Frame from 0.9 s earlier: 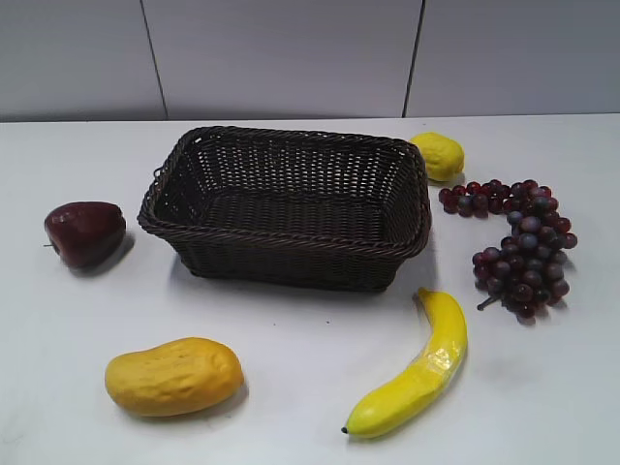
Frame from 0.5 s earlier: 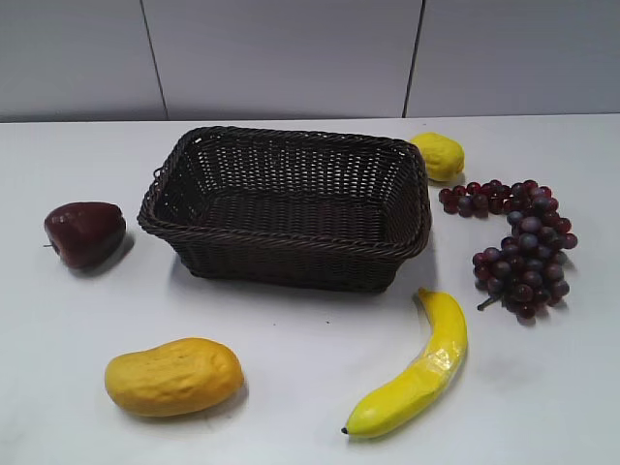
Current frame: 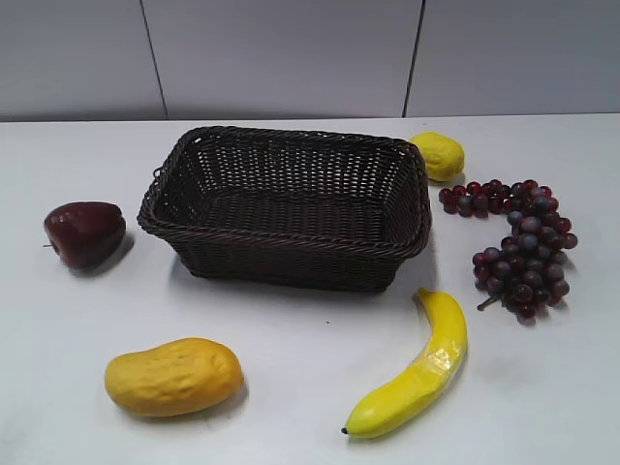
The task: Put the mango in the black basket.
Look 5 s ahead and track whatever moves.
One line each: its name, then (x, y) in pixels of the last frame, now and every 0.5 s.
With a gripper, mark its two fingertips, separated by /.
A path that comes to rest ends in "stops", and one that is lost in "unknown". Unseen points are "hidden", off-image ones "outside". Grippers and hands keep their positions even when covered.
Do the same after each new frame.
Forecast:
orange-yellow mango: (173, 377) (173, 377) (173, 377) (175, 375) (178, 373) (182, 371) (184, 358) (161, 221) (242, 102) (286, 126) (289, 191)
robot's left gripper: outside outside outside (35, 323)/(36, 401) (135, 327)/(122, 393) (164, 361)/(150, 419) (168, 371)/(156, 424) (131, 226)/(108, 283) (237, 42)/(227, 98) (283, 139)/(272, 182) (285, 130)/(277, 185)

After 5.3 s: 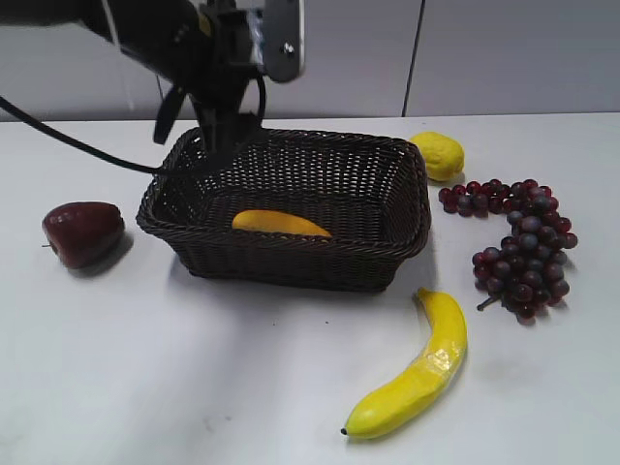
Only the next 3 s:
robot's left gripper: (266, 81)/(261, 140) (14, 31)/(58, 54) outside outside outside stops

